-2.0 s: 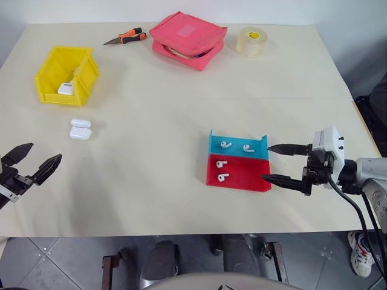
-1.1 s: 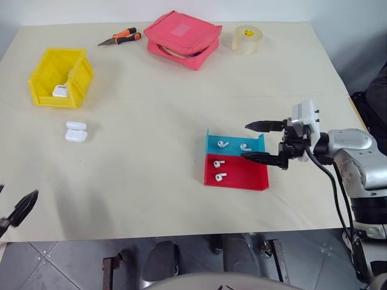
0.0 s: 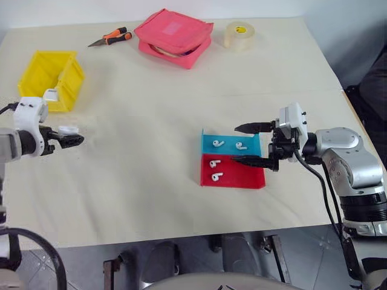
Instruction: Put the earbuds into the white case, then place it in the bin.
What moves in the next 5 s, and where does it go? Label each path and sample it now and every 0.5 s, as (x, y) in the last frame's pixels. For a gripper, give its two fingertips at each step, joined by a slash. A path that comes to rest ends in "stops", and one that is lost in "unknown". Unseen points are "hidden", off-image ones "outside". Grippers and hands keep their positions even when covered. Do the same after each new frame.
white earbud charging case: (68, 137) (68, 141) (69, 141) (71, 142) (73, 143) (117, 134) (172, 124) (182, 154) (182, 162) (184, 162) (178, 165)
white earbud: (216, 176) (215, 176) (215, 176) (215, 176) (215, 176) (220, 176) (226, 176) stops
white earbud: (241, 146) (238, 146) (238, 146) (238, 146) (238, 146) (244, 146) (252, 147) stops
left gripper: (79, 137)/(84, 139) (85, 135)/(90, 138) (77, 144)/(86, 150) (78, 143)/(85, 150) (79, 143)/(83, 150) (122, 129)/(128, 147) (175, 112)/(184, 142) (191, 143)/(190, 172) (190, 151)/(190, 178) (192, 151)/(193, 179) (186, 153)/(189, 181)
right gripper: (235, 129)/(232, 158) (235, 128)/(232, 158) (236, 129)/(232, 158) (237, 131)/(233, 159) (238, 132)/(234, 161) (249, 136)/(245, 167) (262, 141)/(259, 174) (262, 156)/(254, 181) (275, 185)/(267, 211) (246, 173)/(241, 197) (227, 173)/(228, 194)

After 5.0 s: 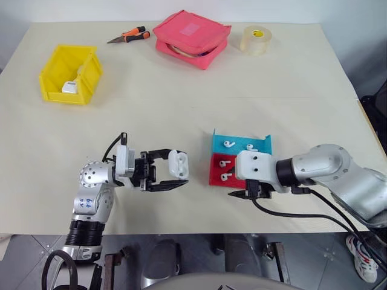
white earbud charging case: (178, 165) (175, 164) (172, 164) (171, 164) (171, 163) (171, 163) (174, 160) (184, 153) stops
white earbud: (226, 176) (224, 177) (223, 177) (223, 177) (223, 177) (222, 174) (214, 156) (186, 149) (181, 147) (182, 145) (184, 144)
left gripper: (186, 153)/(189, 181) (182, 153)/(185, 180) (178, 153)/(182, 179) (177, 153)/(181, 180) (178, 152)/(182, 179) (178, 152)/(182, 178) (182, 150)/(183, 178) (191, 141)/(193, 171) stops
right gripper: (227, 173)/(228, 194) (224, 171)/(223, 190) (220, 171)/(218, 189) (221, 172)/(220, 187) (222, 173)/(222, 186) (220, 171)/(219, 179) (211, 151)/(211, 162) (183, 144)/(182, 154) (178, 141)/(176, 152) (180, 139)/(177, 149) (183, 136)/(179, 147)

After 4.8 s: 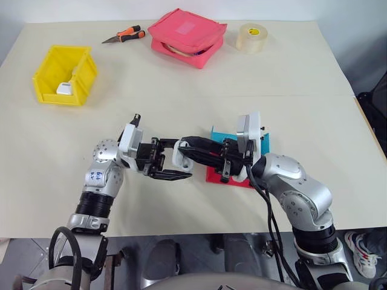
white earbud charging case: (183, 155) (183, 152) (183, 149) (182, 146) (177, 140) (173, 134) (170, 141) (169, 146) (172, 148) (175, 149) (175, 150)
white earbud: (183, 144) (185, 143) (187, 141) (187, 140) (182, 134) (177, 127) (174, 135) (173, 139) (175, 141) (178, 143) (178, 143)
left gripper: (190, 144)/(192, 175) (191, 141)/(192, 171) (191, 138)/(192, 168) (191, 135)/(191, 164) (186, 130)/(187, 157) (181, 124)/(183, 150) (178, 130)/(181, 157) (176, 135)/(181, 162) (179, 136)/(184, 163) (183, 138)/(186, 166) (182, 138)/(186, 166)
right gripper: (181, 139)/(178, 149) (187, 132)/(182, 144) (192, 124)/(186, 140) (212, 119)/(205, 136) (256, 140)/(248, 154) (301, 160)/(291, 173) (283, 142)/(271, 162) (261, 132)/(252, 149) (249, 136)/(243, 146) (247, 142)/(242, 150) (245, 143)/(241, 151)

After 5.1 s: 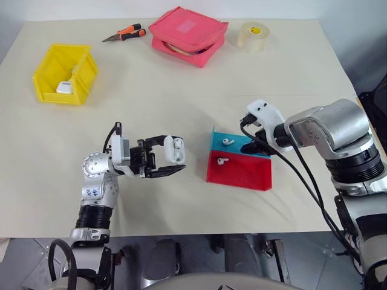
white earbud charging case: (175, 150) (174, 150) (173, 150) (178, 146) (180, 139) (178, 147) (178, 148) (178, 148) (178, 148) (180, 146) (184, 142)
white earbud: (178, 143) (177, 143) (176, 143) (183, 139) (185, 132) (183, 141) (183, 141) (183, 141) (183, 141) (184, 139) (188, 135)
white earbud: hidden hidden hidden (208, 132) (221, 132) (237, 143) (247, 142) hidden hidden hidden hidden
left gripper: (182, 138)/(186, 166) (181, 138)/(186, 166) (180, 138)/(184, 166) (188, 135)/(189, 164) (190, 128)/(190, 157) (187, 137)/(188, 166) (187, 138)/(189, 166) (187, 137)/(189, 166) (187, 137)/(189, 165) (189, 135)/(190, 163) (192, 131)/(193, 159)
right gripper: (245, 143)/(241, 151) (242, 145)/(239, 150) (242, 141)/(239, 145) (207, 129)/(204, 136) (221, 129)/(218, 137) (236, 140)/(234, 147) (247, 135)/(242, 146) (246, 136)/(242, 145) (245, 138)/(241, 145) (239, 135)/(236, 141) (224, 125)/(220, 133)

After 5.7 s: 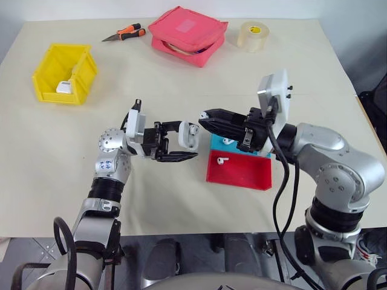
white earbud charging case: (189, 136) (189, 135) (189, 142) (197, 151) (204, 154) (206, 151) (206, 146) (207, 142) stops
white earbud: (193, 129) (194, 129) (194, 135) (203, 146) (209, 149) (211, 144) (212, 137) (213, 131) stops
white earbud: (204, 115) (193, 134) (191, 140) (197, 155) (206, 159) (208, 157) (209, 153) (210, 149) stops
left gripper: (197, 126)/(198, 154) (197, 126)/(197, 154) (197, 132)/(198, 161) (206, 143)/(203, 170) (211, 146)/(207, 173) (213, 141)/(209, 170) (214, 136)/(211, 165) (215, 131)/(212, 161) stops
right gripper: (204, 112)/(198, 121) (196, 130)/(189, 140) (192, 135)/(186, 146) (197, 150)/(193, 159) (206, 154)/(202, 164) (212, 148)/(207, 162) (218, 141)/(213, 159) (225, 134)/(218, 155) (233, 104)/(222, 124) (226, 101)/(215, 122) (222, 103)/(210, 126)

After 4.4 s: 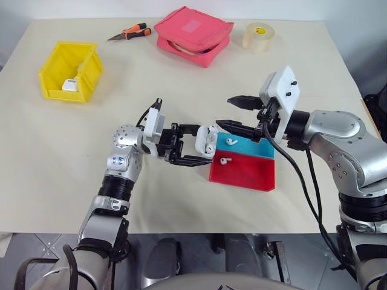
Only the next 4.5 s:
white earbud charging case: (206, 141) (206, 141) (206, 142) (207, 143) (209, 140) (211, 138) (202, 122) (186, 98) (146, 69) (61, 63)
left gripper: (215, 130)/(212, 161) (215, 130)/(212, 161) (215, 130)/(212, 161) (215, 132)/(214, 161) (216, 130)/(214, 157) (216, 127)/(215, 153) (205, 112)/(207, 136) (187, 88)/(194, 111) (142, 61)/(158, 81) (55, 59)/(74, 66)
right gripper: (227, 100)/(216, 121) (222, 103)/(211, 126) (220, 103)/(208, 128) (222, 101)/(210, 126) (213, 114)/(205, 129) (203, 126)/(201, 132) (213, 129)/(210, 137) (239, 123)/(233, 139) (255, 117)/(247, 145) (252, 106)/(243, 138)

